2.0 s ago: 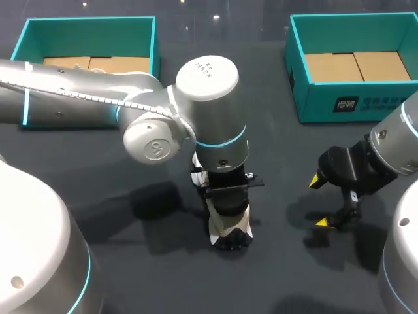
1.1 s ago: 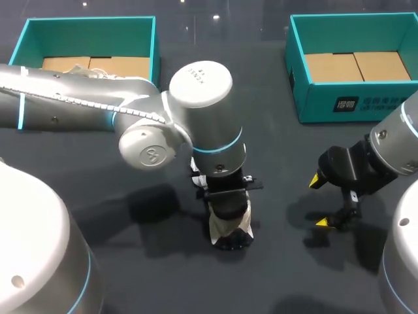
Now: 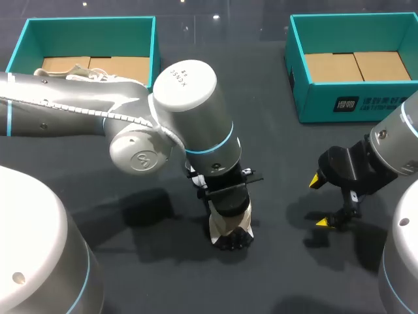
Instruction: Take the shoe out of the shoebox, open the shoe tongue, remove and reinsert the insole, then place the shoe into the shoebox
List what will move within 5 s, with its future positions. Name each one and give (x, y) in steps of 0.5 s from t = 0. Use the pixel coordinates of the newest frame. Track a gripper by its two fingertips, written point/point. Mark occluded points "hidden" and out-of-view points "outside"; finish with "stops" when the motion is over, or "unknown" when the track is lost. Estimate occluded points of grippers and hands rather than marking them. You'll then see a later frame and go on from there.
robot's left gripper: (240, 209)/(240, 209) (235, 213)/(235, 213) (232, 204)/(232, 204) (230, 187)/(230, 187) (232, 193)/(232, 193) (223, 195)/(223, 195) (230, 190)/(209, 196) (237, 187)/(203, 197) (234, 174)/(201, 185) (230, 155)/(197, 167) (216, 139)/(190, 146)

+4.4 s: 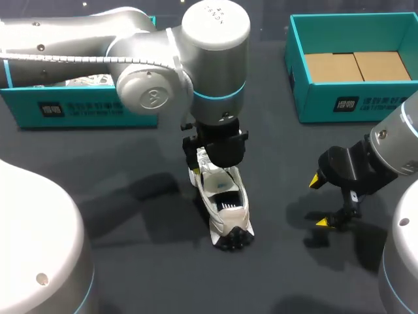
robot's left gripper: (232, 159)/(199, 171) (220, 142)/(190, 152) (204, 137)/(193, 140) (216, 161)/(203, 164) (224, 184)/(211, 186) (226, 183)/(213, 185) (229, 175)/(215, 178) (225, 164)/(193, 174) (224, 162)/(186, 174) (209, 160)/(177, 182) (209, 168)/(194, 197)

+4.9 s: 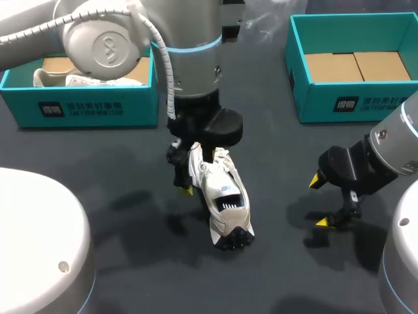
white and beige sneaker: (221, 194) (221, 194) (221, 194) (221, 194) (221, 194) (221, 194) (221, 194) (218, 190) (215, 187) (213, 165) (212, 139)
robot's left gripper: (205, 163)/(186, 191) (215, 179)/(212, 213) (222, 190)/(227, 223) (231, 204)/(239, 237) (232, 211)/(243, 243) (234, 218)/(245, 249) (235, 227)/(242, 246) (233, 230)/(238, 241) (233, 232)/(235, 237) (215, 201)/(216, 206) (209, 171)/(209, 177)

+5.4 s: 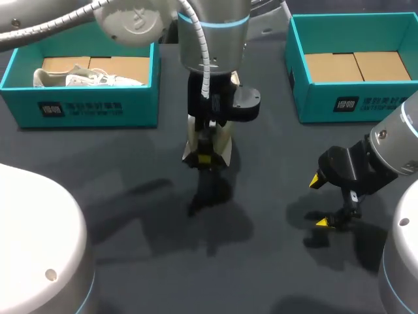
white and beige sneaker: (212, 118) (192, 94) (156, 57) (133, 33) (121, 19) (108, 4) hidden hidden hidden hidden hidden
robot's left gripper: (206, 156)/(205, 161) (192, 139)/(192, 144) (150, 93)/(149, 98) (116, 51)/(115, 55) (118, 49)/(117, 53) (96, 17)/(94, 21) outside outside outside outside outside

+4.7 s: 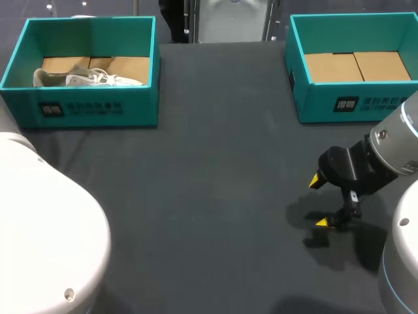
white and beige sneaker: hidden hidden hidden hidden (82, 7) (83, 8) (83, 12) (83, 19) (84, 26) (86, 32) (87, 33)
robot's left gripper: outside outside outside outside outside outside (25, 2)/(18, 0) (26, 8)/(20, 6) (31, 23)/(26, 22) (35, 30)/(29, 29) (35, 30)/(30, 29)

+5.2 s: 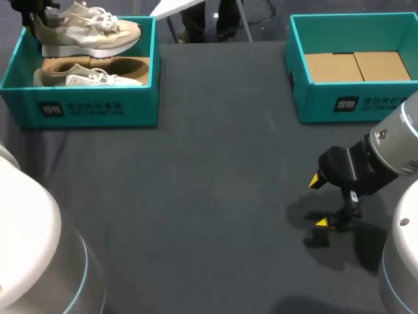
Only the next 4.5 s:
white and beige sneaker: (87, 33) (93, 44) (100, 55) (100, 57) stops
robot's left gripper: (38, 34)/(33, 34) (48, 46)/(43, 45) (54, 54)/(48, 53) (53, 56)/(48, 55) (53, 58)/(48, 57) (51, 60)/(44, 59) (57, 57)/(44, 55) (62, 49)/(32, 45) (53, 39)/(21, 34) (42, 27)/(8, 22)

